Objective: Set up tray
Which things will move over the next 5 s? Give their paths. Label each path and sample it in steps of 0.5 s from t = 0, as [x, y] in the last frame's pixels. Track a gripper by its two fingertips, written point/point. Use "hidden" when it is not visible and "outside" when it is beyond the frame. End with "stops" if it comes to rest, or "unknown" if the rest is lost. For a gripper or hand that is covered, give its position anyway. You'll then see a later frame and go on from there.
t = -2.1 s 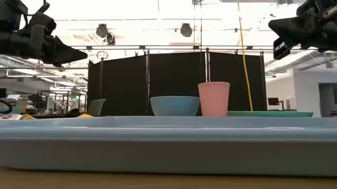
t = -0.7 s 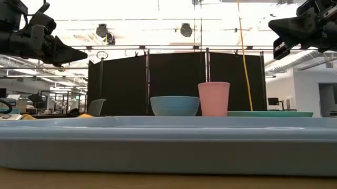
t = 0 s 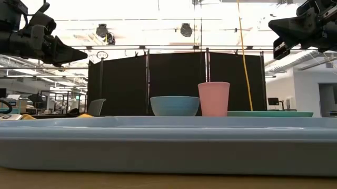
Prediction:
green plate: [265, 115] [265, 115] [265, 115] [265, 115] [265, 115] [265, 115] [265, 115] [265, 115] [265, 115] [262, 113] [243, 114]
robot's right gripper: [270, 35]/[270, 35] [270, 34]/[270, 34] [268, 29]/[268, 29] [265, 37]/[265, 37] [258, 53]/[259, 53] [257, 87]/[257, 87] [254, 100]/[258, 100] [260, 112]/[267, 110] [253, 112]/[260, 112] [253, 112]/[258, 112] [255, 115]/[255, 115]

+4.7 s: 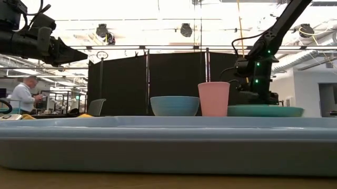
green plate: [259, 112] [232, 115] [224, 93] [218, 64] [225, 25] [272, 35] [290, 88] [293, 109] [296, 117] stops
robot's right gripper: [255, 114]/[258, 114] [256, 113]/[257, 113] [254, 89]/[254, 89] [239, 61]/[239, 61] [232, 34]/[232, 34] [257, 37]/[257, 37] [268, 78]/[268, 78] [284, 99]/[284, 99] [284, 108]/[284, 108] [284, 106]/[284, 108] [248, 48]/[246, 53]

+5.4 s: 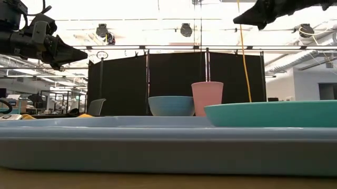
blue bowl: [172, 107] [172, 107] [172, 107] [172, 107] [172, 107] [172, 107] [172, 107] [172, 105] [170, 101] [165, 80] [169, 38]
robot's left gripper: [88, 56]/[88, 55] [88, 56]/[88, 55] [90, 60]/[90, 58] [131, 57]/[131, 57] [164, 72]/[167, 71] [174, 90]/[177, 91] [168, 108]/[169, 109] [171, 115]/[172, 117] [174, 109]/[175, 109] [164, 85]/[164, 85] [173, 46]/[173, 46]
robot's right gripper: [237, 21]/[237, 21] [240, 50]/[240, 50] [241, 60]/[241, 60] [243, 66]/[243, 66] [243, 63]/[243, 63] [243, 62]/[243, 62] [243, 59]/[243, 59] [243, 56]/[243, 56] stops

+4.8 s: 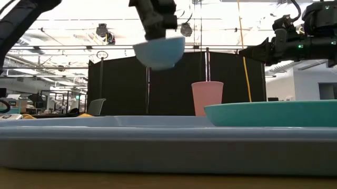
blue bowl: [160, 53] [183, 16] [216, 31] [249, 46] [263, 51] [215, 26] [204, 41] [212, 46] [217, 47] [221, 52] [225, 61]
robot's left gripper: [166, 58]/[166, 58] [196, 32]/[196, 32] [226, 48]/[226, 47] [259, 45]/[260, 44] [252, 67]/[253, 67] [201, 20]/[202, 20] [191, 35]/[191, 35] [200, 40]/[200, 41] [203, 41]/[203, 41] [202, 30]/[207, 36] outside/[185, 4]
robot's right gripper: [243, 58]/[243, 58] [242, 56]/[242, 56] [242, 58]/[242, 58] [242, 58]/[242, 58] [242, 61]/[242, 61] [239, 38]/[239, 38] [234, 31]/[239, 32] [225, 38]/[233, 38] [228, 43]/[229, 43] [226, 45]/[226, 45] [228, 54]/[228, 54]

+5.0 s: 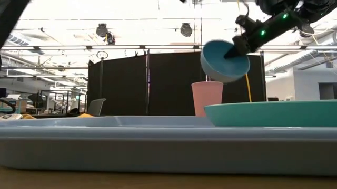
blue bowl: [225, 61] [223, 49] [233, 46] [254, 14] [281, 1] [296, 8] [305, 35] [308, 55] [311, 75] [314, 87] [316, 86]
robot's left gripper: outside/[185, 4] [151, 3]/[150, 0] [125, 25]/[125, 25] [119, 52]/[119, 51] [117, 58]/[117, 57] [116, 58]/[116, 58] [117, 56]/[116, 55] stops
robot's right gripper: [228, 54]/[228, 54] [224, 46]/[224, 46] [231, 44]/[231, 44] [243, 18]/[243, 18] [256, 18]/[256, 18] [263, 30]/[263, 30] [262, 60]/[261, 61] [272, 86]/[271, 86] [270, 101]/[270, 101] [269, 100]/[265, 102] [266, 78]/[259, 86]

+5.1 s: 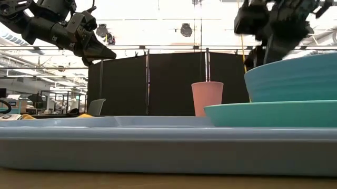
pink cup: [207, 102] [207, 102] [207, 102] [207, 102] [207, 102] [207, 102] [207, 102] [207, 102] [207, 96] [192, 55] [190, 64]
robot's left gripper: [117, 56]/[117, 55] [116, 55]/[116, 54] [116, 56]/[115, 55] [124, 61]/[124, 60] [173, 55]/[174, 54] [211, 57]/[213, 56] [206, 82]/[207, 82] [206, 94]/[205, 96] [212, 85]/[212, 85] [202, 36]/[202, 36] [186, 56]/[186, 56]
robot's right gripper: [266, 68]/[258, 77] [262, 9]/[261, 11] [255, 29]/[255, 29] [257, 29]/[257, 29] [258, 31]/[257, 31] [256, 35]/[256, 35] stops

